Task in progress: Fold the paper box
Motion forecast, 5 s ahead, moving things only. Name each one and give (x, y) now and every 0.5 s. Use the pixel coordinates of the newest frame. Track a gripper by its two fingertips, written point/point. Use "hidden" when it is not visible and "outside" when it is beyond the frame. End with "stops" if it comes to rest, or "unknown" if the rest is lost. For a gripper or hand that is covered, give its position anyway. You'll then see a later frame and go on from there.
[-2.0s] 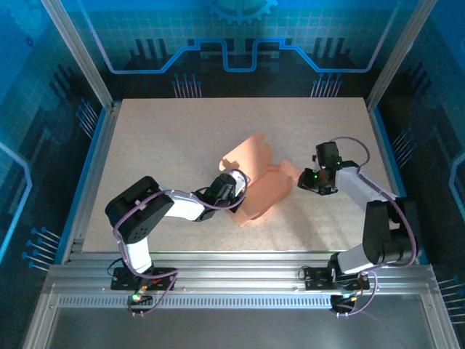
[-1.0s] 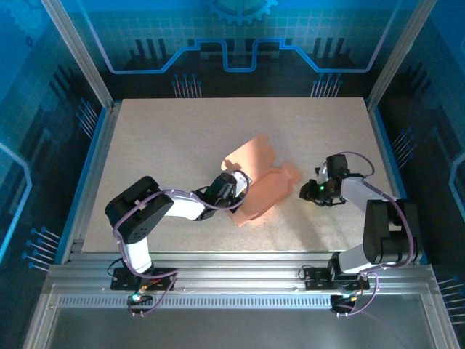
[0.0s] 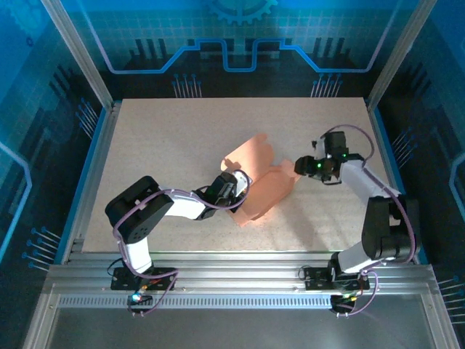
robot's right gripper: (297, 169)/(308, 172) (292, 164)/(300, 166) (289, 169)/(292, 170) (293, 169)/(293, 169) (290, 171)/(290, 171) (279, 175)/(279, 175) (277, 175)/(284, 173) (296, 180)/(310, 185) (299, 200)/(304, 203) (284, 190)/(290, 194) (283, 186)/(291, 189)

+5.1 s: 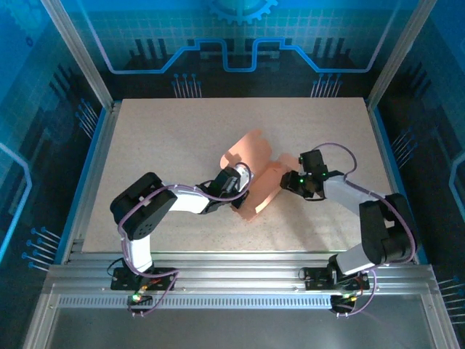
robot's right gripper: (284, 183)/(293, 187) (284, 179)/(291, 181) (290, 174)/(302, 178) (289, 172)/(297, 173) (300, 177)/(302, 177) (301, 180)/(310, 186) (293, 201)/(297, 204) (276, 189)/(286, 193) (277, 190)/(280, 190) (280, 192)/(291, 197) (279, 188)/(288, 195)

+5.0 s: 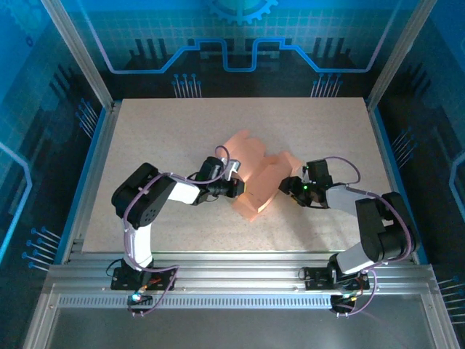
peach paper box: (256, 174) (255, 169) (253, 164) (253, 158) (254, 151) (256, 143) (256, 142) (255, 145) (255, 145) (253, 164) (251, 179)
robot's left gripper: (244, 188)/(245, 188) (242, 186)/(242, 186) (239, 180)/(239, 180) (242, 164)/(242, 164) (244, 159)/(244, 159) (245, 158)/(245, 157) (244, 157)/(244, 157) (244, 161)/(244, 161) (244, 161)/(244, 161) (241, 172)/(242, 172) (233, 191)/(234, 191)
robot's right gripper: (279, 188)/(288, 195) (270, 174)/(278, 179) (285, 161)/(295, 167) (299, 173)/(306, 183) (283, 154)/(289, 162) (273, 149)/(274, 151) (275, 146)/(278, 149) (281, 138)/(285, 142) (280, 134)/(286, 140) (295, 147)/(310, 158) (297, 164)/(313, 175)

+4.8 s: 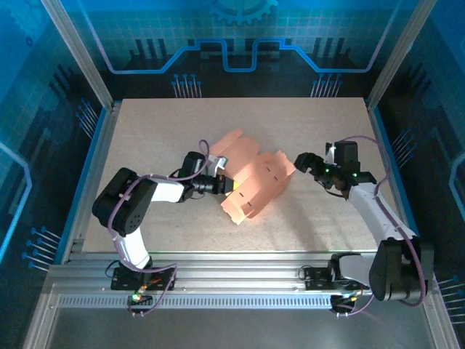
robot's right gripper: (297, 162)/(313, 173) (294, 169)/(309, 179) (289, 184)/(302, 191) (273, 186)/(283, 190) (274, 189)/(282, 190) (276, 194)/(279, 192) (271, 199)/(277, 194) (275, 185)/(288, 179) (295, 181)/(306, 181) (291, 180)/(293, 180) (282, 180)/(283, 180)

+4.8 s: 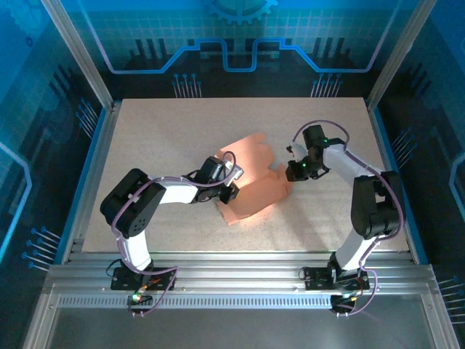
robot's right gripper: (288, 179)/(288, 179) (275, 184)/(280, 183) (272, 183)/(280, 181) (272, 175)/(281, 177) (271, 175)/(280, 178) (272, 172)/(279, 179) (274, 171)/(279, 177) (275, 174)/(280, 178) (276, 174)/(281, 178) (276, 175)/(282, 178) (274, 179)/(280, 179)

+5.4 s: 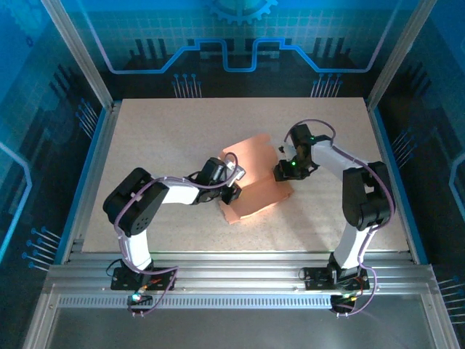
robot's right gripper: (277, 180)/(287, 179) (274, 180)/(282, 180) (277, 182)/(282, 182) (280, 182)/(286, 181) (275, 184)/(281, 182) (275, 185)/(286, 182) (288, 175)/(300, 177) (303, 177)/(307, 180) (295, 179)/(298, 182) (290, 176)/(295, 180) (283, 177)/(288, 180)

